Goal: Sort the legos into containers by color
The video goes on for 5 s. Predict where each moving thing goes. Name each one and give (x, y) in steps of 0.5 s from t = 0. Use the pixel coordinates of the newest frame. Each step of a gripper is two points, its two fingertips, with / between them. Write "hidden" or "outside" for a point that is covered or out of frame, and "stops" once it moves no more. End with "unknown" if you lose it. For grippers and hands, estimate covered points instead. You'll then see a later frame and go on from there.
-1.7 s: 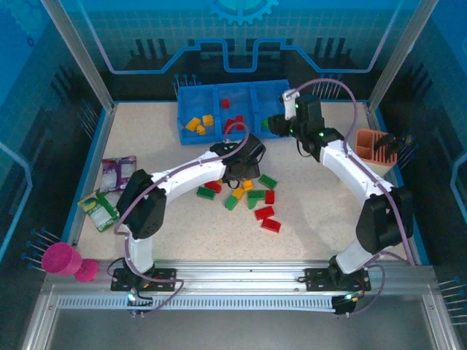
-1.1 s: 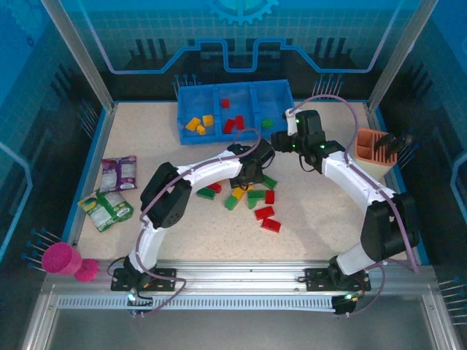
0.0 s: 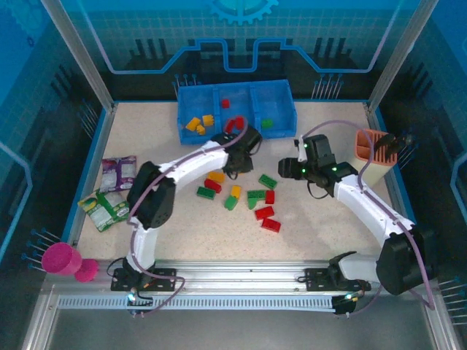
red lego brick: (270, 197) (270, 197) (270, 196) (270, 194) hidden hidden hidden hidden hidden (242, 125) (242, 125)
robot's left gripper: (234, 169)/(242, 168) (199, 128)/(207, 126) (188, 119)/(195, 117) (189, 113)/(197, 111) (187, 118)/(200, 114) (178, 112)/(195, 108) (164, 129)/(183, 125) (164, 142)/(183, 138) (162, 142)/(183, 138) (143, 142)/(168, 136) (138, 147)/(163, 140)
robot's right gripper: (281, 167)/(296, 167) (268, 195)/(283, 196) (265, 196)/(277, 197) (266, 194)/(275, 195) (270, 191)/(277, 190) (245, 132)/(252, 130) (227, 125)/(233, 122) (226, 131)/(236, 125) (208, 148)/(216, 137) (189, 192)/(192, 180) (198, 200)/(201, 188)

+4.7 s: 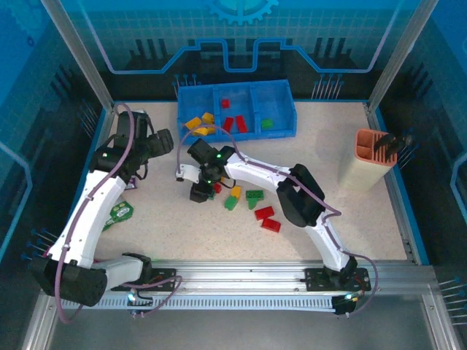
long green lego brick: (206, 192) hidden hidden hidden (213, 162) hidden hidden (269, 124) stops
small green lego brick: (267, 123) (267, 123) (267, 123) (267, 123) (267, 123) (267, 123) hidden hidden hidden (268, 109) (268, 109)
robot's left gripper: (139, 145)/(164, 138) (139, 147)/(164, 140) (140, 147)/(166, 141) (140, 147)/(166, 140) (144, 146)/(170, 139) (164, 166)/(186, 157) (193, 185)/(213, 174) (203, 191)/(218, 179) (209, 190)/(221, 181) (213, 188)/(217, 185) (206, 187)/(211, 185)
robot's right gripper: (194, 199)/(196, 187) (199, 201)/(202, 189) (200, 199)/(203, 186) (204, 192)/(204, 187) (210, 165)/(212, 161) (267, 112)/(272, 110) (266, 110)/(272, 108) (265, 118)/(275, 114) (267, 114)/(278, 108) (268, 116)/(279, 110) (270, 123)/(282, 118)

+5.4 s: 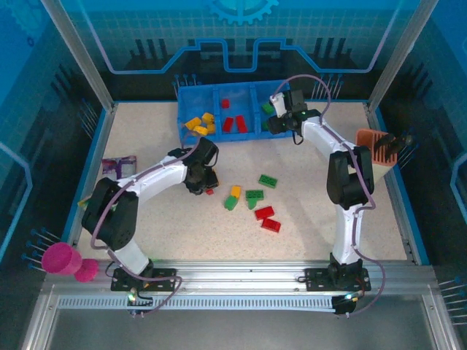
long red lego brick: (207, 187) (207, 190) (206, 192) (206, 192) (206, 192) (204, 193) (202, 194) hidden hidden hidden (233, 126)
robot's left gripper: (205, 189)/(212, 187) (202, 197)/(215, 193) (202, 198)/(214, 194) (199, 192)/(215, 187) (197, 192)/(211, 188) (196, 197)/(208, 192) (198, 199)/(204, 196) (203, 174)/(208, 173) (230, 120)/(235, 119) (233, 121)/(238, 121) (231, 117)/(244, 115)
robot's right gripper: (271, 125)/(283, 120) (272, 127)/(284, 121) (272, 127)/(284, 121) (272, 129)/(284, 124) (272, 130)/(284, 125) (272, 131)/(284, 125) (273, 131)/(284, 125) (278, 134)/(291, 129) (276, 151)/(289, 148) (269, 173)/(284, 168) (265, 186)/(280, 178)

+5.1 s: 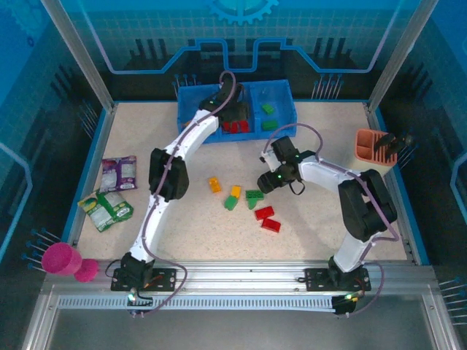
long yellow lego brick: (215, 184) (215, 184) (215, 184) (215, 184) hidden hidden hidden hidden (188, 122) hidden hidden
robot's left gripper: (230, 113)/(244, 112) (213, 107)/(232, 106) (196, 151)/(214, 149) (195, 174)/(214, 170) (200, 192)/(217, 187) (204, 192)/(221, 187) (208, 189)/(217, 186) (209, 172)/(216, 170) (187, 117)/(195, 115) (195, 113)/(202, 112) (194, 120)/(206, 118)
robot's right gripper: (263, 186)/(278, 178) (264, 185)/(276, 177) (267, 186)/(273, 182) (271, 152)/(278, 149) (266, 113)/(273, 111) (269, 111)/(276, 109) (267, 123)/(279, 119) (272, 126)/(287, 121) (265, 156)/(282, 152) (267, 193)/(285, 189) (276, 220)/(295, 217)

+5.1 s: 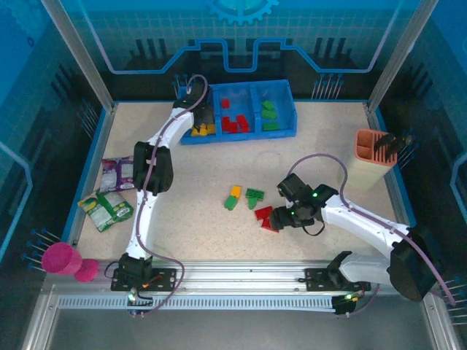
long red lego brick: (271, 225) (271, 225) (271, 226) (273, 230) (277, 232) hidden hidden (235, 126) stops
small green lego brick: (231, 203) (231, 203) (231, 203) (231, 203) (231, 203) (231, 203) (231, 203) (231, 203) (230, 203) (230, 203) (229, 192)
robot's left gripper: (194, 120)/(207, 118) (189, 119)/(205, 117) (180, 122)/(199, 121) (184, 135)/(203, 135) (196, 161)/(216, 165) (196, 179)/(215, 185) (208, 187)/(227, 192) (225, 183)/(243, 188) (225, 192)/(239, 196) (229, 193)/(237, 195) (228, 182)/(236, 183)
robot's right gripper: (276, 223)/(295, 220) (266, 225)/(287, 216) (262, 231)/(277, 221) (266, 231)/(272, 227) (275, 185)/(282, 183) (240, 101)/(246, 98) (231, 121)/(239, 117) (232, 127)/(242, 122) (240, 107)/(253, 100) (253, 128)/(267, 122) (265, 166)/(281, 161)

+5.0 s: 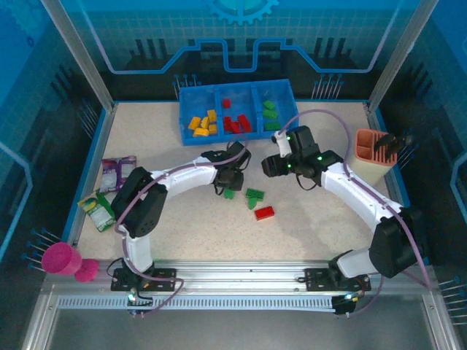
small yellow lego brick: hidden hidden hidden hidden hidden hidden (229, 172) hidden hidden (205, 122) (206, 120)
small green lego brick: (229, 192) (227, 176) (228, 186) (228, 193) (228, 193) (228, 193) (228, 193) hidden hidden hidden hidden
robot's left gripper: (228, 182)/(236, 184) (225, 165)/(233, 167) (226, 177)/(233, 178) (221, 182)/(236, 184) (226, 174)/(241, 176) (227, 173)/(237, 174) (223, 160)/(231, 160) (205, 113)/(213, 112) (197, 114)/(204, 113) (193, 113)/(209, 111) (181, 89)/(204, 87)
robot's right gripper: (266, 165)/(281, 160) (254, 184)/(269, 178) (255, 186)/(270, 180) (255, 188)/(270, 182) (255, 188)/(270, 181) (255, 189)/(270, 182) (255, 190)/(270, 183) (247, 191)/(262, 183) (235, 193)/(250, 183) (225, 195)/(239, 184) (224, 199)/(236, 188)

